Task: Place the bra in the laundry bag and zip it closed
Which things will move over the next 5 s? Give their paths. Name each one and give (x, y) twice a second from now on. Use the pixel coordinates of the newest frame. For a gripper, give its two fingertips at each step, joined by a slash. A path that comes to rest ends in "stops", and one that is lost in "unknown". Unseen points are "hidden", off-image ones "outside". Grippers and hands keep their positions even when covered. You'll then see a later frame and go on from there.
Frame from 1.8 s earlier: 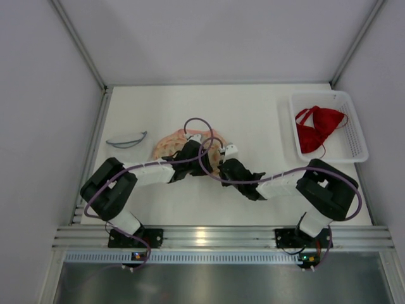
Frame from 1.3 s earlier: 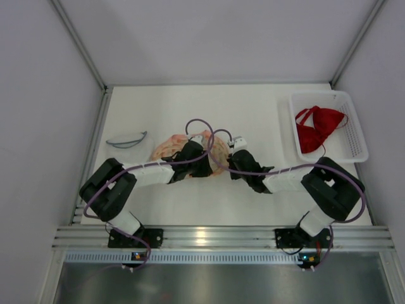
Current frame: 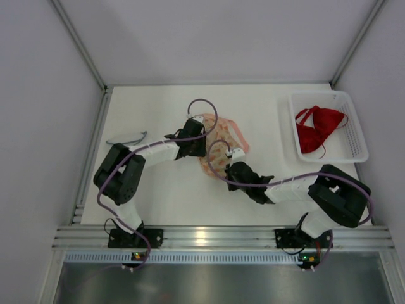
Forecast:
robot's left gripper: (200, 152)/(206, 153) (209, 156)/(216, 157) (212, 169)/(218, 168) (211, 169)/(217, 168) (211, 169)/(216, 168) (205, 169)/(211, 168) (194, 163)/(199, 161) (185, 160)/(190, 159) (210, 157)/(218, 158) (219, 166)/(224, 167) (212, 169)/(217, 168)
robot's right gripper: (226, 178)/(226, 178) (224, 177)/(224, 177) (224, 177)/(224, 177) (225, 176)/(225, 176) (234, 169)/(234, 169) (240, 164)/(240, 164) (233, 168)/(233, 168) (234, 167)/(234, 167) (232, 169)/(232, 169) (233, 169)/(233, 169) (236, 168)/(236, 168)

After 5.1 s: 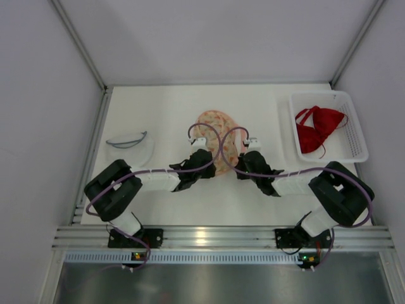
floral peach laundry bag: (218, 143) (219, 144) (219, 146) (218, 147) (219, 147) (220, 148) (217, 149) (214, 151) (211, 157) stops
robot's left gripper: (210, 169)/(215, 169) (204, 169)/(211, 171) (218, 133)/(227, 132) (239, 140)/(252, 140) (244, 141)/(256, 139) (248, 139)/(248, 139) (232, 134)/(232, 134) (218, 146)/(218, 146) (210, 145)/(210, 145) (196, 146)/(206, 147) (206, 139)/(219, 140)

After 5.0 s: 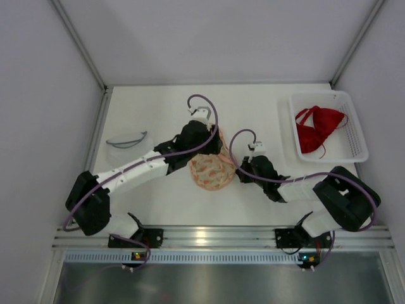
floral peach laundry bag: (209, 157) (209, 156) (209, 156) (204, 161) (207, 158) (232, 147) (237, 145) (234, 145) (232, 146) (225, 149) (211, 153)
robot's left gripper: (208, 142)/(221, 143) (225, 156)/(235, 157) (231, 164)/(236, 165) (230, 168)/(233, 168) (234, 174)/(236, 175) (222, 176)/(224, 176) (214, 170)/(216, 170) (208, 168)/(210, 168) (203, 166)/(205, 165) (191, 168)/(193, 168) (170, 164)/(172, 164)
robot's right gripper: (237, 171)/(237, 171) (237, 171)/(237, 171) (237, 171)/(237, 171) (236, 166)/(236, 166) (242, 168)/(242, 168) (243, 173)/(243, 173) (241, 171)/(241, 171) (240, 167)/(240, 167) (244, 164)/(244, 164) (248, 162)/(248, 162) (239, 170)/(239, 170)

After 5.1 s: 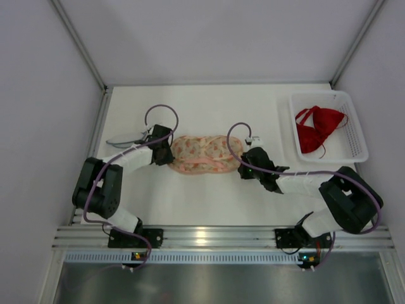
floral peach laundry bag: (206, 155) (206, 153) (206, 152) (205, 151) (203, 152) (203, 154) (204, 150) (204, 144) (203, 141) stops
robot's left gripper: (167, 162)/(169, 162) (172, 142)/(175, 142) (208, 153)/(213, 153) (218, 163)/(222, 163) (219, 171)/(221, 171) (213, 173)/(215, 173) (196, 165)/(199, 165) (194, 157)/(196, 157) (206, 163)/(208, 163) (206, 169)/(208, 169) (205, 169)/(207, 169)
robot's right gripper: (240, 169)/(240, 169) (237, 169)/(237, 169) (235, 169)/(235, 169) (232, 175)/(232, 175) (232, 172)/(232, 172) (243, 163)/(243, 163) (239, 166)/(239, 166) (221, 174)/(221, 174) (218, 171)/(218, 171) stops

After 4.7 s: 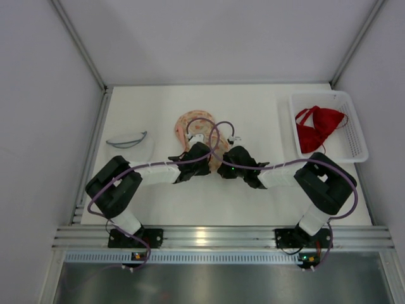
floral peach laundry bag: (202, 141) (200, 141) (204, 141) (207, 140) (205, 140) (205, 140) (199, 134) (175, 109) (156, 108) (151, 108) (151, 108)
robot's left gripper: (206, 169)/(208, 168) (204, 170)/(206, 170) (200, 170)/(202, 170) (190, 169)/(196, 169) (172, 147)/(188, 144) (177, 143)/(188, 141) (185, 125)/(185, 125) (155, 106)/(155, 106) (135, 115)/(138, 110) (129, 95)/(145, 84) (172, 124)/(195, 123)
robot's right gripper: (218, 171)/(218, 171) (226, 165)/(226, 165) (233, 156)/(233, 156) (238, 156)/(238, 156) (232, 147)/(248, 142) (233, 144)/(250, 140) (234, 141)/(251, 139) (244, 135)/(261, 135) (245, 131)/(262, 132) (262, 121)/(281, 123) (308, 111)/(329, 122)

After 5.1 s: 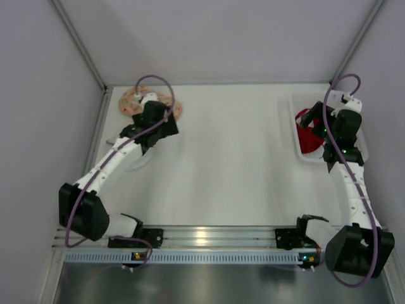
white mesh laundry bag: (130, 150) (130, 150) (130, 150) (140, 150) (197, 151) (226, 153) (233, 152) (233, 152) (230, 149) (226, 146) (230, 152)
robot's left gripper: (150, 132)/(171, 127) (118, 146)/(135, 135) (125, 154)/(132, 149) (138, 150)/(138, 150) (205, 145)/(205, 145) (233, 151)/(243, 150) (210, 121)/(226, 127) (202, 126)/(217, 132) (201, 127)/(215, 133) (198, 136)/(212, 143) (201, 149)/(216, 157)
robot's right gripper: (303, 116)/(324, 125) (267, 131)/(285, 135) (257, 134)/(275, 136) (253, 136)/(271, 138) (242, 134)/(258, 135) (251, 139)/(269, 143) (253, 150)/(268, 155) (242, 151)/(253, 161) (241, 149)/(243, 150) (234, 145)/(234, 145) (234, 143)/(234, 143)

